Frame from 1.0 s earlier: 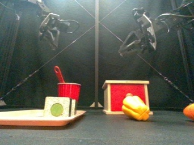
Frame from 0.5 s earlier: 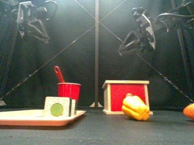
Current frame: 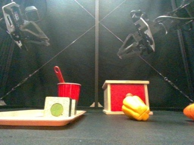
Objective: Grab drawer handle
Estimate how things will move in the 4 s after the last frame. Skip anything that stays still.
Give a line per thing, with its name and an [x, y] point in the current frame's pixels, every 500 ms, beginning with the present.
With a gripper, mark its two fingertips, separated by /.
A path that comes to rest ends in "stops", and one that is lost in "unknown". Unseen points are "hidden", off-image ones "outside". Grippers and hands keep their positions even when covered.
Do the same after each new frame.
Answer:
left gripper: [48, 45]/[49, 41] [65, 40]/[66, 36] [84, 44]/[84, 40] [102, 64]/[104, 61] [112, 78]/[115, 76] [113, 80]/[116, 79] [113, 82]/[116, 81] stops
right gripper: [118, 55]/[121, 58] [127, 61]/[130, 63] [133, 67]/[137, 70] [133, 75]/[139, 77] [131, 82]/[141, 84] [126, 89]/[138, 91] [123, 95]/[136, 96] [123, 97]/[135, 96] [125, 97]/[134, 96]

